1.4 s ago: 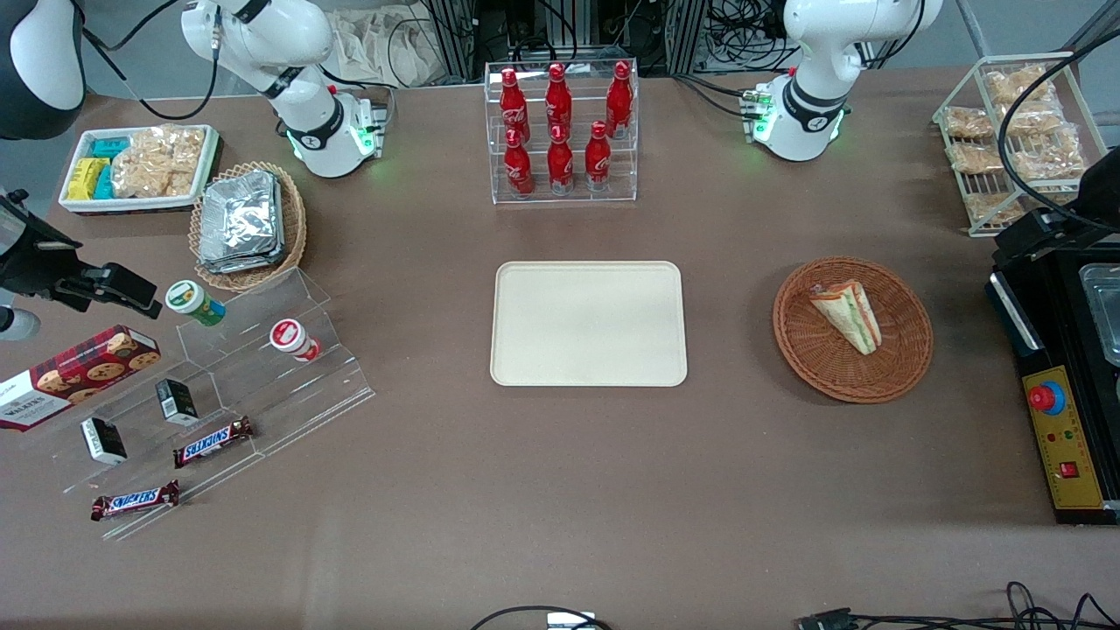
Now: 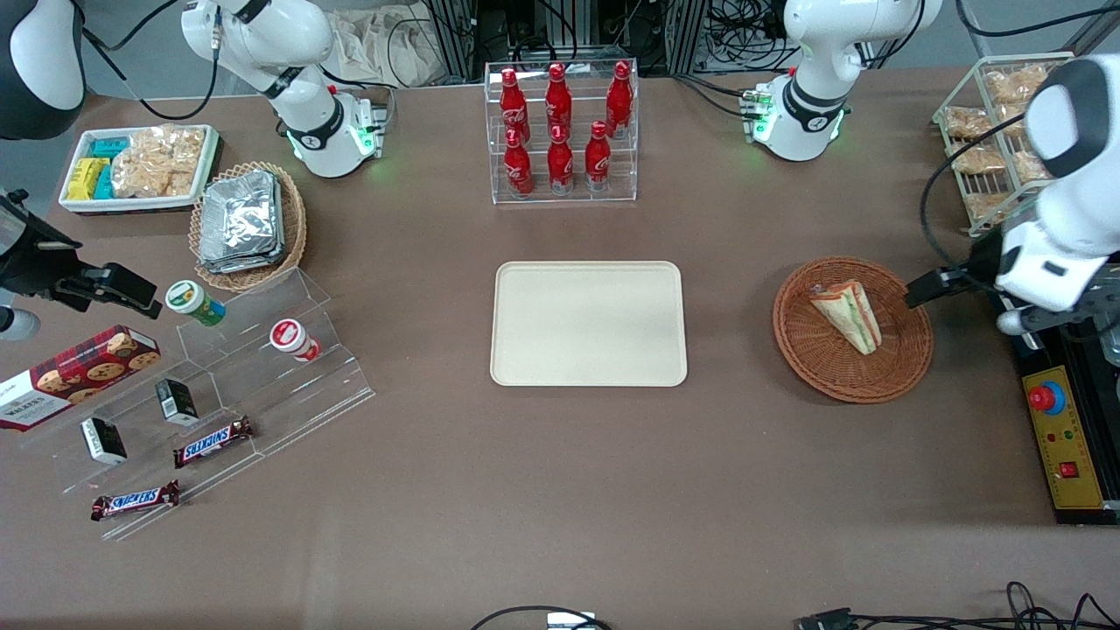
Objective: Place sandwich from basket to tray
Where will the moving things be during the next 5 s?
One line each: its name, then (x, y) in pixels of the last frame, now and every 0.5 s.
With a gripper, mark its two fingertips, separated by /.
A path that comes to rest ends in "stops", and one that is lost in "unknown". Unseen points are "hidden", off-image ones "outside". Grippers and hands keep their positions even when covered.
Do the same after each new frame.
triangular sandwich: (849, 315) (849, 315) (849, 315) (849, 315) (847, 318) (870, 312) (921, 275) (798, 256) (695, 288) (676, 315) (661, 332)
gripper: (911, 302)/(965, 287) (853, 309)/(898, 296) (824, 308)/(865, 295) (821, 311)/(858, 300) (831, 311)/(847, 306) (853, 304)/(864, 302) (910, 260)/(922, 259) (772, 224)/(787, 225) (678, 252)/(693, 254) (660, 297)/(672, 300) (653, 313)/(665, 316)

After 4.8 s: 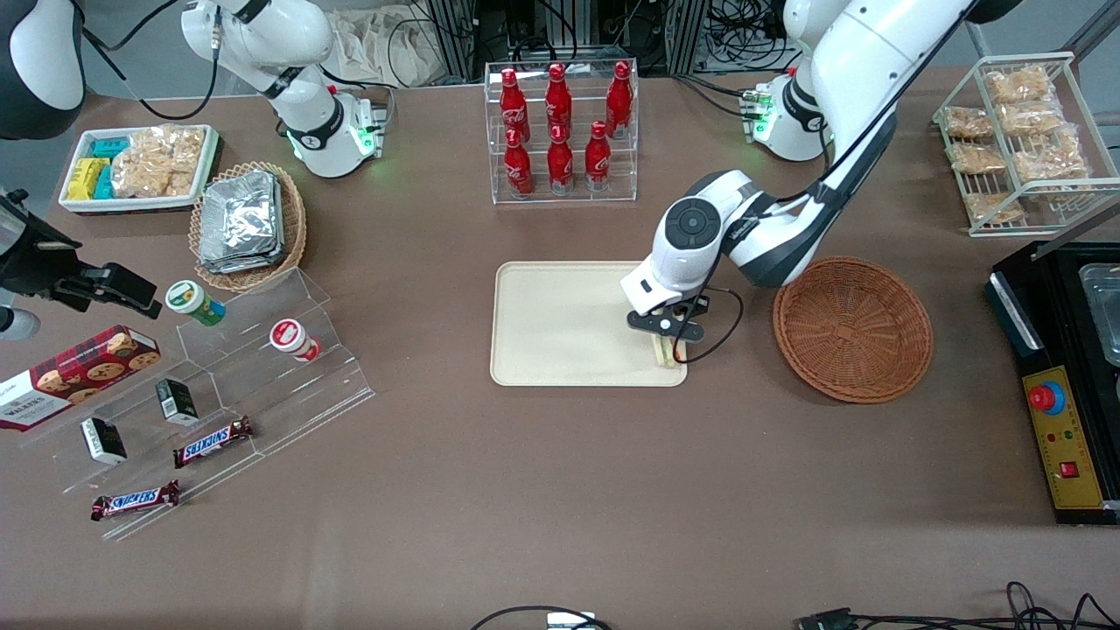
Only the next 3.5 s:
gripper: (658, 311)/(670, 314) (643, 311)/(665, 316) (632, 308)/(677, 315) (632, 316)/(678, 323) (665, 303)/(723, 299) (775, 294)/(840, 279) (912, 278)/(979, 266) (924, 271)/(990, 260)

